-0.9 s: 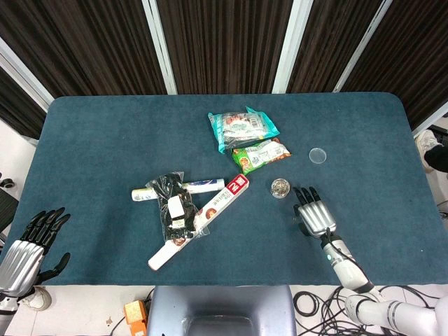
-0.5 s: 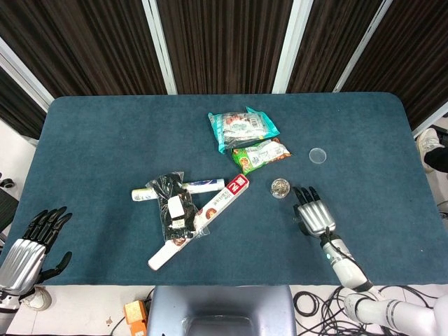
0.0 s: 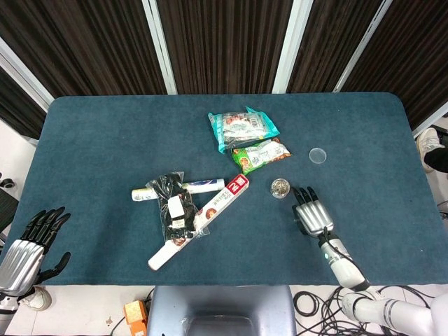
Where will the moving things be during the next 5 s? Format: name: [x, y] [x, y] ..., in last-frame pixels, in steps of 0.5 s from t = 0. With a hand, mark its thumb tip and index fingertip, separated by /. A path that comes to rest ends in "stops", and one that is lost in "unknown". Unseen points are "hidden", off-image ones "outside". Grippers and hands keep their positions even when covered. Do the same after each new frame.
right robot hand: [297, 220]/[295, 214] [297, 219]/[295, 214] [292, 205]/[291, 198] [285, 192]/[283, 184] [284, 189]/[282, 180] [289, 191]/[286, 180] [309, 196]/[308, 186] [316, 200]/[314, 192] [312, 201]/[311, 194] stops

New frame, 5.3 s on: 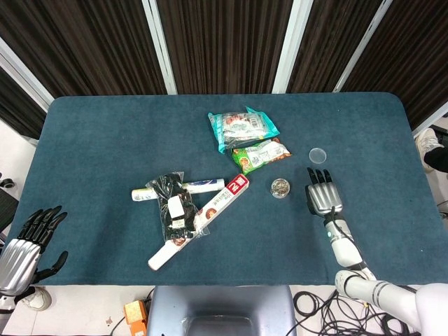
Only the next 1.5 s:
right robot hand: [309, 200]/[308, 194] [297, 193]/[296, 186] [284, 188]/[283, 179] [285, 189]/[283, 179]

